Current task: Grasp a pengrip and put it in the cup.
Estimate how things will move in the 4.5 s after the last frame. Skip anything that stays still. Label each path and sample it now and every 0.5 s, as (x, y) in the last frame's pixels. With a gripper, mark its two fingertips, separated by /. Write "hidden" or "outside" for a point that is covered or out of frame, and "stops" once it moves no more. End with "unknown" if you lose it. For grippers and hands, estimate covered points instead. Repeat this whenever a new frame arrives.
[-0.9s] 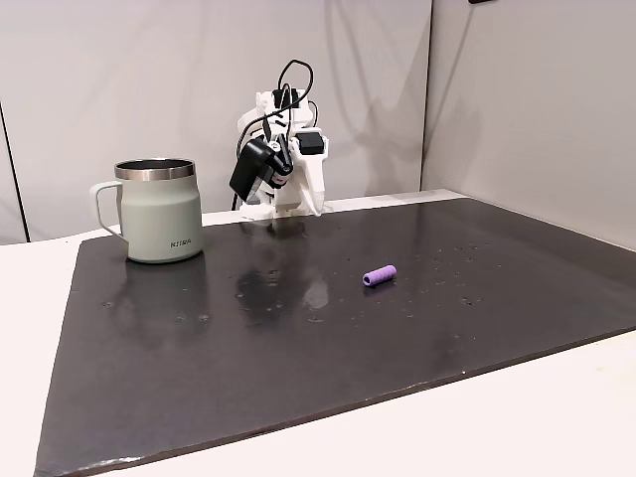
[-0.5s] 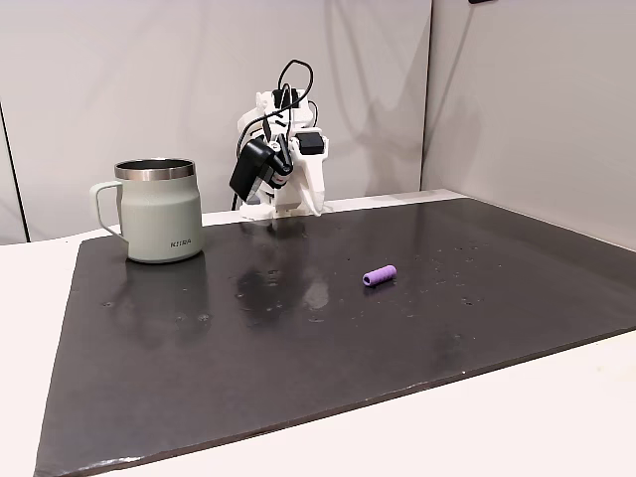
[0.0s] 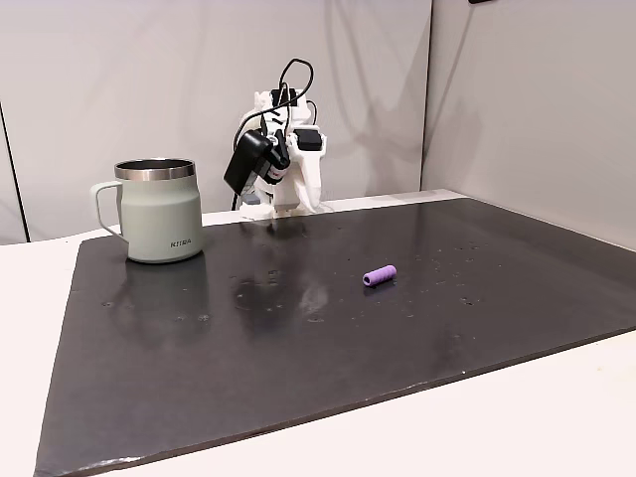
purple pen grip: (380, 275) (380, 275) (380, 275) (380, 275) (380, 275) (374, 257) (368, 235) (342, 179) (261, 119) (179, 107)
white robot gripper: (313, 212)/(316, 208) (327, 198)/(335, 192) (341, 195)/(354, 187) (354, 233)/(371, 230) (366, 270)/(387, 273) (365, 258)/(382, 262) (360, 235)/(371, 238) (335, 178)/(342, 180) (254, 116)/(260, 119) (176, 103)/(178, 106)

